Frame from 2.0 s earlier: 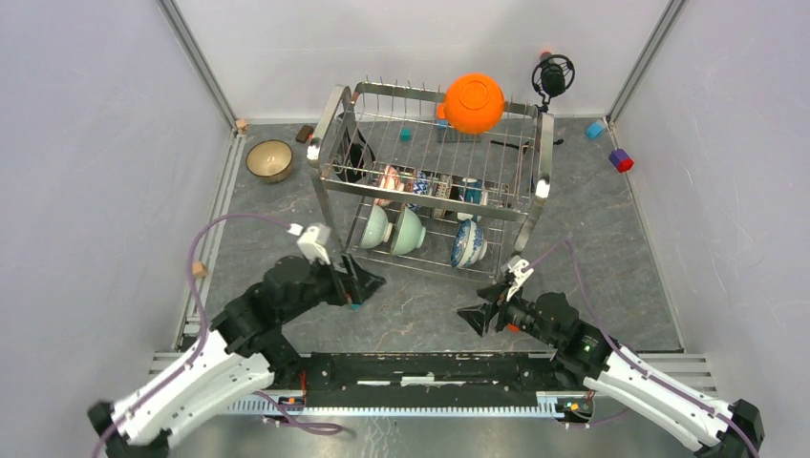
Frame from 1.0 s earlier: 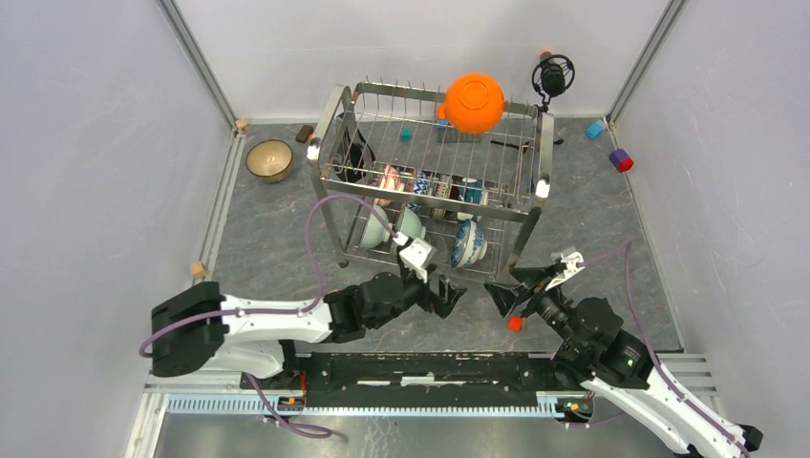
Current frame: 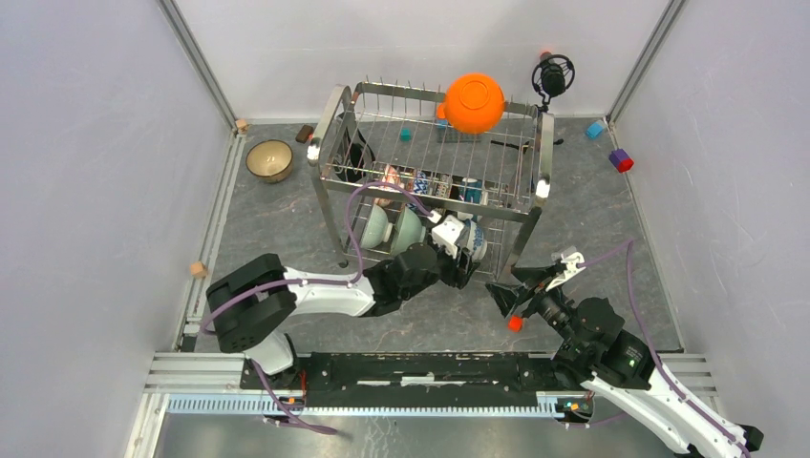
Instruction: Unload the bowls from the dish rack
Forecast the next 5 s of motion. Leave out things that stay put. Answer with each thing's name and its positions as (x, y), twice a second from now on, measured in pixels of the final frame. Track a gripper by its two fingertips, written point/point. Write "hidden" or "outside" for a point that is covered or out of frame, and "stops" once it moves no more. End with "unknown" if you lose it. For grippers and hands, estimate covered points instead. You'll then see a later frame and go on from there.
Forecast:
blue and white floral bowl: (470, 242) (470, 239) (470, 237) (468, 236) (467, 235) (468, 238) (465, 246) (458, 248) (438, 261) (408, 286) (400, 304)
robot's left gripper: (461, 248)/(479, 261) (471, 249)/(480, 256) (473, 251)/(477, 254) (469, 250)/(472, 253) (469, 251)/(471, 253) (469, 251)/(472, 253) (474, 251)/(476, 253) (467, 254)/(468, 255) (446, 274)/(447, 275) (417, 298)/(418, 299) (420, 326)/(420, 328)
robot's right gripper: (487, 281)/(510, 268) (487, 282)/(510, 268) (487, 282)/(510, 268) (487, 282)/(510, 268) (487, 282)/(510, 268) (487, 282)/(510, 269) (487, 282)/(510, 269) (487, 282)/(510, 269) (485, 285)/(508, 270) (492, 291)/(512, 272) (475, 307)/(490, 285)

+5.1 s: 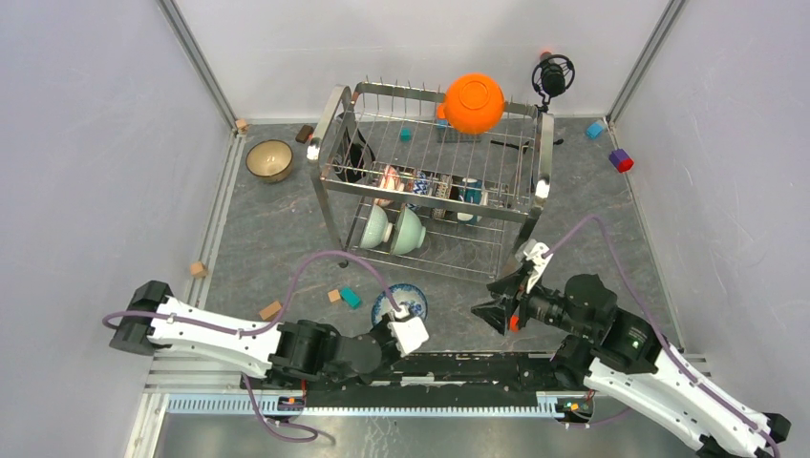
blue and white floral bowl: (400, 309) (404, 327) (409, 348) (416, 367) (424, 375) (427, 376) (431, 377) (449, 371) (486, 350) (499, 319) (509, 292)
robot's left gripper: (420, 330)/(420, 331) (414, 362)/(414, 364) (413, 387)/(412, 388) (413, 394)/(412, 396) (422, 400)/(421, 402) (424, 402)/(424, 403) (424, 400)/(423, 403) (431, 377)/(421, 418) (421, 354)/(423, 397) (429, 351)/(436, 393) (433, 352)/(440, 393)
robot's right gripper: (471, 308)/(486, 287) (470, 314)/(485, 294) (460, 330)/(473, 305) (441, 351)/(452, 326) (431, 347)/(439, 331) (431, 352)/(435, 342) (432, 351)/(432, 351) (450, 348)/(450, 348) (506, 324)/(506, 324) (527, 299)/(527, 299) (534, 273)/(534, 273)

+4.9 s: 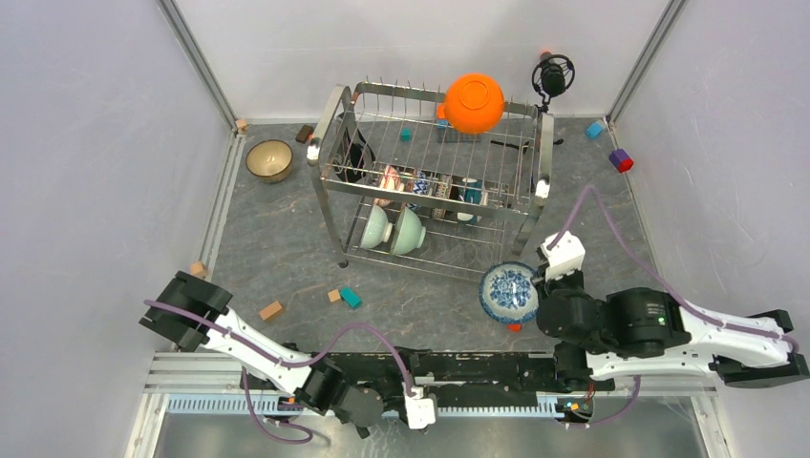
blue and white floral bowl: (510, 292) (498, 275) (481, 206) (511, 120) (586, 79) (603, 142) (573, 191) (571, 196) (570, 201) stops
robot's left gripper: (433, 352)/(439, 393) (435, 350)/(443, 391) (442, 348)/(453, 389) (455, 353)/(468, 394) (459, 352)/(473, 393) (449, 342)/(469, 380) (434, 331)/(464, 363) (440, 338)/(470, 368) (440, 341)/(470, 370) (444, 345)/(474, 375) (442, 347)/(472, 378)
robot's right gripper: (535, 277)/(535, 277) (519, 254)/(519, 254) (504, 175)/(504, 175) (543, 88)/(543, 88) (643, 82)/(643, 82) (624, 164)/(624, 164) (593, 204)/(593, 204) (588, 214)/(588, 214) (586, 211)/(592, 217) (587, 180)/(612, 202) (571, 84)/(597, 108)

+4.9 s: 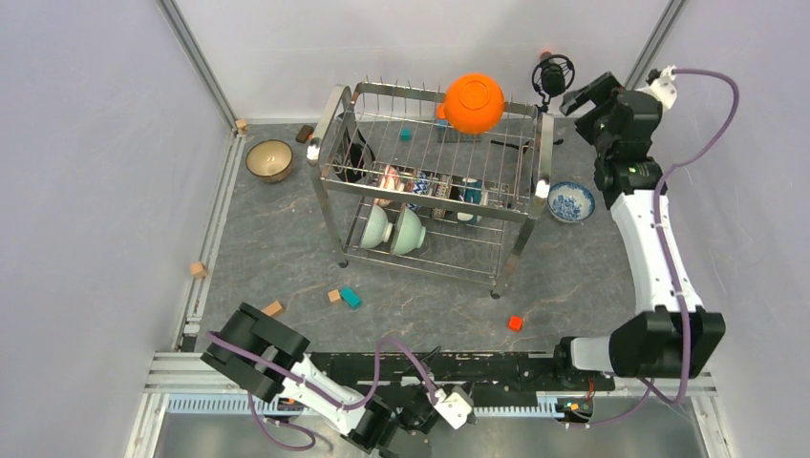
robot's left gripper: (443, 348)/(473, 379) (436, 340)/(468, 369) (422, 303)/(458, 326) (396, 266)/(430, 275) (386, 247)/(409, 250) (384, 238)/(409, 243) (397, 232)/(417, 237) (402, 230)/(415, 233) (408, 231)/(412, 231) (407, 234)/(411, 235) (416, 238)/(418, 240)
robot's right gripper: (573, 96)/(598, 121) (583, 86)/(611, 89) (544, 226)/(570, 207) (513, 255)/(540, 245) (499, 269)/(524, 259) (484, 286)/(504, 275) stops

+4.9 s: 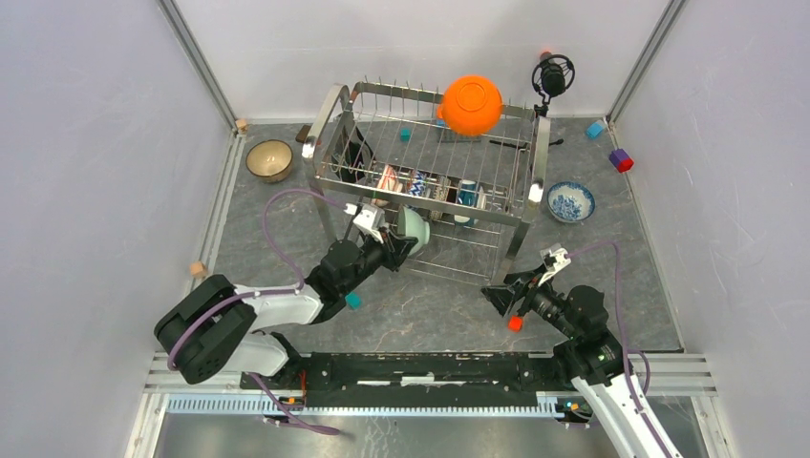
pale green bowl: (413, 230) (410, 234) (408, 237) (405, 247) (414, 282) (410, 304) (402, 308) stops
metal dish rack: (425, 181) (425, 181) (425, 181) (425, 181) (424, 181) (420, 183) (420, 183) (419, 185) (419, 185) (413, 176) (410, 164)
orange bowl: (472, 106) (472, 106) (472, 106) (472, 106) (472, 107) (470, 110) (470, 110) (470, 111) (470, 111) (463, 103) (455, 88)
pale green bowl: (372, 225) (372, 225) (372, 225) (372, 225) (371, 225) (367, 226) (367, 226) (366, 226) (366, 226) (363, 219) (361, 208)
robot's left gripper: (414, 237)/(417, 238) (415, 243)/(416, 244) (413, 243)/(414, 244) (407, 254)/(407, 254) (420, 295)/(421, 295) (416, 321)/(417, 322) (412, 327)/(413, 328) stops
robot's right gripper: (481, 288)/(498, 278) (481, 288)/(498, 277) (481, 289)/(498, 277) (480, 288)/(502, 273) (480, 289)/(501, 269) (475, 299)/(494, 275) (474, 299)/(494, 276) (473, 301)/(493, 280) (483, 283)/(494, 277) (477, 271)/(484, 267) (474, 250)/(482, 247)

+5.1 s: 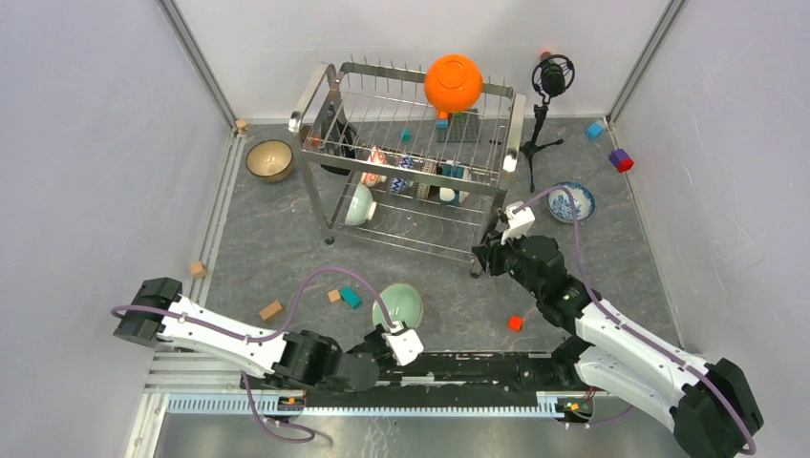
pale green bowl: (397, 309) (399, 309) (401, 309) (407, 312) (413, 324) (414, 333) (415, 337) (417, 335) stops
robot's left gripper: (412, 329)/(412, 331) (413, 330)/(414, 331) (415, 330)/(415, 331) (418, 336)/(418, 338) (418, 351)/(418, 352) (417, 356)/(417, 358) (415, 361)/(415, 362) (421, 360)/(420, 361) stops
robot's right gripper: (475, 245)/(483, 242) (472, 251)/(500, 242) (480, 277)/(507, 263) (476, 304)/(499, 290) (472, 310)/(493, 296) (457, 327)/(475, 308) (446, 332)/(466, 312) (436, 324)/(454, 310) (434, 325)/(450, 313) (432, 321)/(442, 314) (432, 316)/(434, 315)

